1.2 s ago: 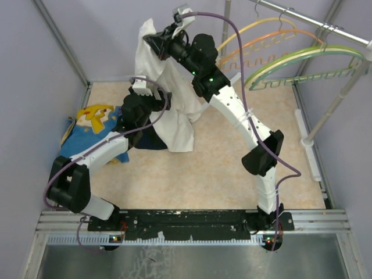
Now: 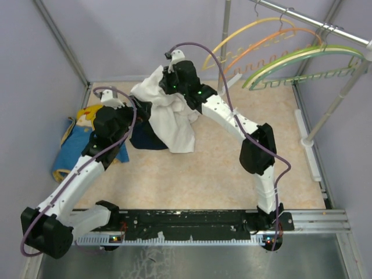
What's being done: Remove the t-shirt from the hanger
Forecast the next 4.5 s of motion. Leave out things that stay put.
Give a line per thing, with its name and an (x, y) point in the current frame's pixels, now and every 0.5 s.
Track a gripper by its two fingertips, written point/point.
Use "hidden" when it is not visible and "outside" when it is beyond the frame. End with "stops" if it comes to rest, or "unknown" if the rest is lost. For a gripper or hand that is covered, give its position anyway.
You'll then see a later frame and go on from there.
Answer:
robot's left gripper: (133, 107)/(150, 102) (132, 103)/(150, 98) (132, 100)/(149, 94) (133, 100)/(150, 95) (149, 93)/(166, 90) (157, 96)/(174, 94) (153, 101)/(169, 97) (145, 101)/(161, 96) (139, 80)/(156, 78) (123, 107)/(140, 108)
robot's right gripper: (160, 84)/(161, 83) (159, 101)/(160, 101) (157, 105)/(169, 101) (161, 88)/(177, 83) (182, 116)/(200, 110) (189, 117)/(205, 115) (186, 120)/(202, 119) (190, 118)/(206, 116) (197, 114)/(216, 110) (219, 127)/(238, 125)

